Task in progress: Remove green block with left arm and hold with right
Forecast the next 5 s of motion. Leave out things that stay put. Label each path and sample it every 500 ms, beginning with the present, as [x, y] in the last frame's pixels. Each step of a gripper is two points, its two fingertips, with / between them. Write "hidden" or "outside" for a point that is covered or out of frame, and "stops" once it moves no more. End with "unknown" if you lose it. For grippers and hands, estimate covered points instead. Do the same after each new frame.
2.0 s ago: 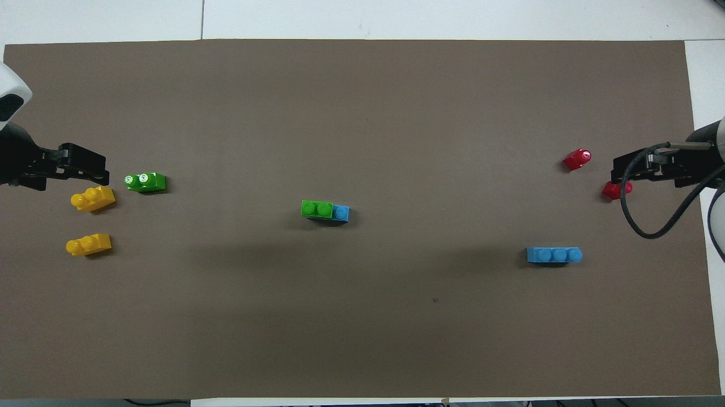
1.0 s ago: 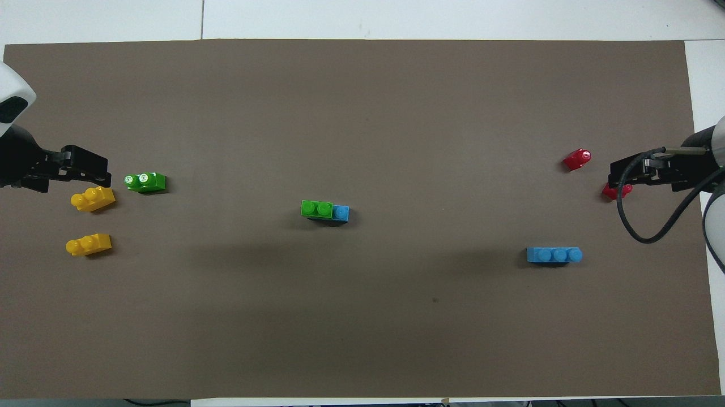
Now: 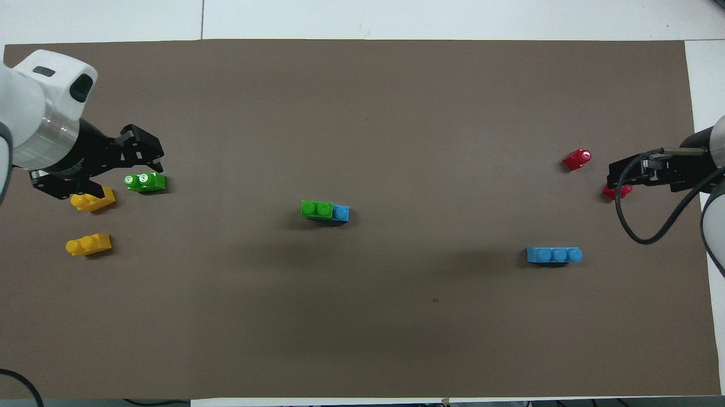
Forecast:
robot's left gripper: [154, 167]/[99, 190] [206, 152]/[167, 190] [235, 137]/[217, 183] [278, 159]/[269, 204] [289, 177]/[285, 221] [309, 191]/[306, 234] [310, 188]/[310, 230] stops
robot's right gripper: [671, 184]/[612, 182] [671, 184]/[612, 176] [625, 207]/[587, 162] [509, 212]/[496, 161] [428, 207]/[425, 161] [390, 221]/[388, 176] [368, 229]/[368, 187] [357, 230]/[357, 189] [348, 232]/[349, 192] [345, 230]/[347, 190] [341, 230]/[342, 191]

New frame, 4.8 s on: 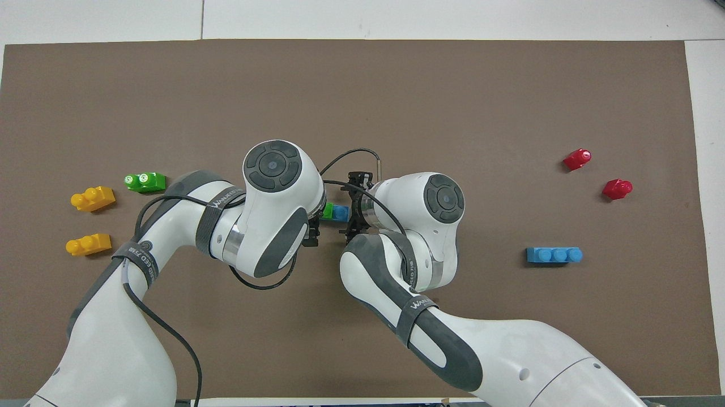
green two-stud block: [317, 209] [317, 209] [317, 209] [317, 210] [317, 209] [314, 205] [274, 201] [188, 211] [121, 222] [134, 230] [145, 239]
long blue block: [326, 213] [326, 213] [326, 213] [326, 213] [326, 211] [326, 210] [326, 206] [366, 167] [478, 150] [514, 181] [535, 197]
robot's left gripper: [314, 190]/[314, 231] [314, 191]/[314, 232] [313, 193]/[313, 233] [314, 193]/[313, 233] [314, 201]/[313, 221] [310, 199]/[310, 214] [270, 192]/[265, 207] [192, 200]/[181, 214] [126, 212]/[110, 218] [142, 221]/[126, 226] [155, 234]/[140, 238]
robot's right gripper: [343, 229]/[344, 190] [336, 231]/[337, 195] [336, 225]/[336, 199] [337, 220]/[337, 206] [337, 219]/[337, 204] [336, 218]/[337, 204] [336, 214]/[337, 200] [373, 179]/[374, 163] [495, 158]/[495, 142] [534, 192]/[533, 177] [537, 207]/[536, 192]

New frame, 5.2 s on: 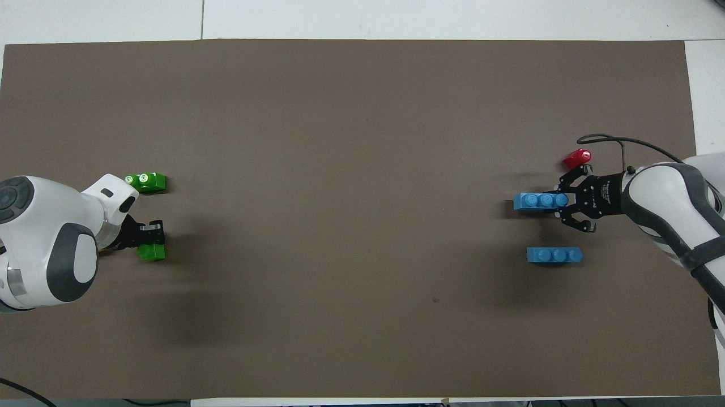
robot's left gripper: [159, 239]/[144, 242] [167, 237]/[135, 245] [140, 208]/[94, 218] [117, 204]/[66, 215] [117, 207]/[61, 215] [111, 186]/[51, 193] [113, 187]/[54, 194] [110, 183]/[51, 191] [105, 175]/[45, 183] stops
robot's right gripper: [545, 210]/[544, 196] [547, 213]/[546, 198] [545, 214]/[544, 195] [553, 210]/[550, 173] [580, 189]/[575, 147] [632, 164]/[607, 118] [683, 161]/[632, 140] [706, 164]/[647, 157] [713, 164]/[651, 159] stops

